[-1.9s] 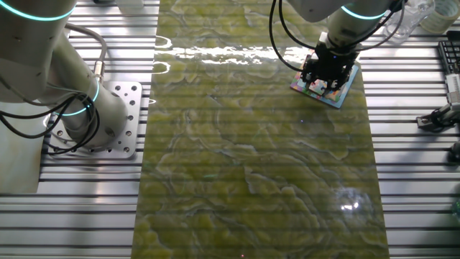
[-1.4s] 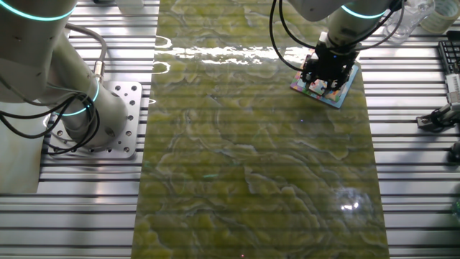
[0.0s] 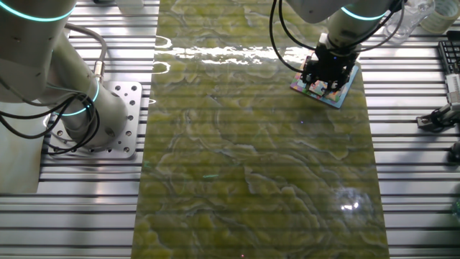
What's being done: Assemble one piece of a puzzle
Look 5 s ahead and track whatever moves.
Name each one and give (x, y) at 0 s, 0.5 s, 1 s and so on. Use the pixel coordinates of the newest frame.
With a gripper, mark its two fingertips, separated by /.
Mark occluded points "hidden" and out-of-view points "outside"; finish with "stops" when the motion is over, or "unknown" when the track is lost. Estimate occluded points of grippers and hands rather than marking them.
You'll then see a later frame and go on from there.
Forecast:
gripper: (309, 89)/(322, 93) (309, 89)/(322, 94) (308, 89)/(323, 94) (306, 88)/(326, 94) (306, 88)/(325, 95) (304, 85)/(323, 93) (303, 84)/(322, 92) (300, 84)/(319, 92) (296, 86)/(315, 95) stops

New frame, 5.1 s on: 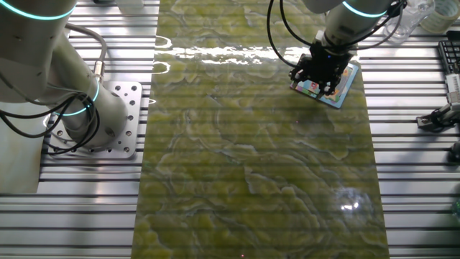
gripper: (296, 88)/(315, 97) (296, 89)/(315, 98) (296, 89)/(315, 98) (296, 89)/(315, 97) (296, 88)/(315, 97) (296, 88)/(315, 97) (296, 88)/(315, 97) (297, 88)/(316, 97) (297, 84)/(316, 94) (295, 78)/(313, 89) (294, 73)/(311, 85)

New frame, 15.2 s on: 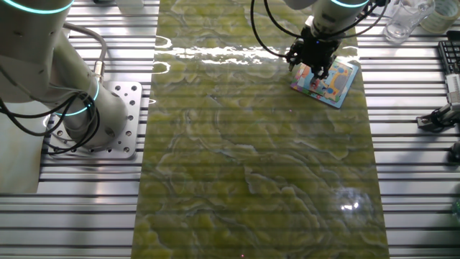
gripper: (292, 70)/(310, 80) (293, 68)/(310, 78) (294, 69)/(312, 79) (297, 73)/(315, 84) (296, 75)/(314, 85) (298, 78)/(316, 88) (299, 78)/(318, 88) (303, 82)/(321, 92) (303, 80)/(322, 90) (299, 73)/(323, 87) (296, 71)/(320, 85)

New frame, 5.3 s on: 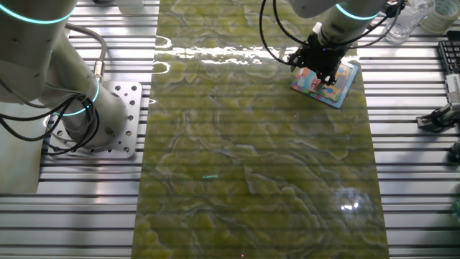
gripper: (294, 71)/(317, 85) (293, 71)/(316, 85) (297, 70)/(320, 85) (298, 68)/(321, 83) (302, 70)/(321, 84) (311, 79)/(318, 85) (317, 83)/(317, 83) (318, 85)/(318, 85) (317, 84)/(317, 84) (321, 82)/(321, 82) (321, 83)/(321, 83)

